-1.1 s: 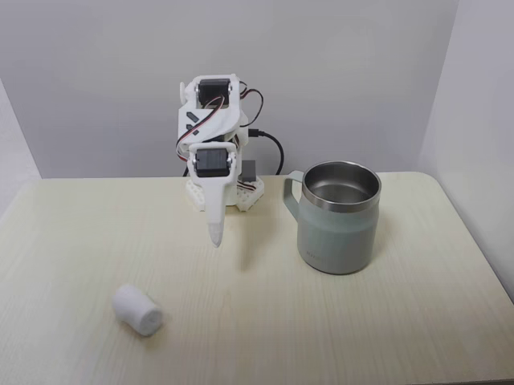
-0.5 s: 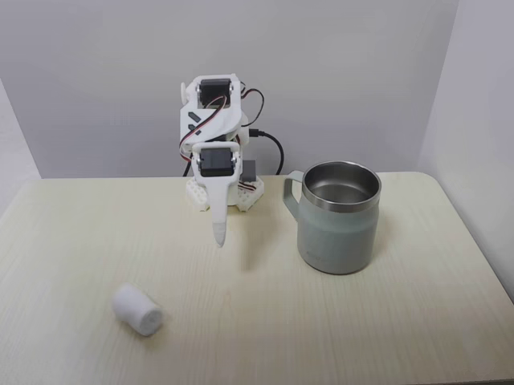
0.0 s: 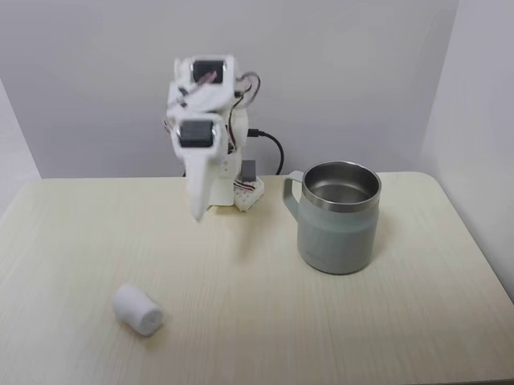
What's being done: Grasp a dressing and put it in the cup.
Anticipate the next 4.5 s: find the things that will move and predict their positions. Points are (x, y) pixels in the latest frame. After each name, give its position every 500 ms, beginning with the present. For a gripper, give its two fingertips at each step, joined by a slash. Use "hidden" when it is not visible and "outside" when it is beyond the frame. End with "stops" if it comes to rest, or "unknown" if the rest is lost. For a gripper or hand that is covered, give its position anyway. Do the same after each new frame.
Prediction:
white gauze roll: (137, 310) (137, 310) (137, 310) (139, 307) (130, 254) (185, 198) (282, 139) (337, 125) (333, 156) hidden
white robot gripper: (198, 221)/(201, 213) (111, 244)/(150, 231) (104, 315)/(145, 283) (126, 322)/(148, 298) (118, 269)/(137, 246) (180, 211)/(186, 192) (289, 151)/(275, 138) (351, 134)/(325, 126) (354, 161)/(321, 158) (365, 160)/(320, 161)

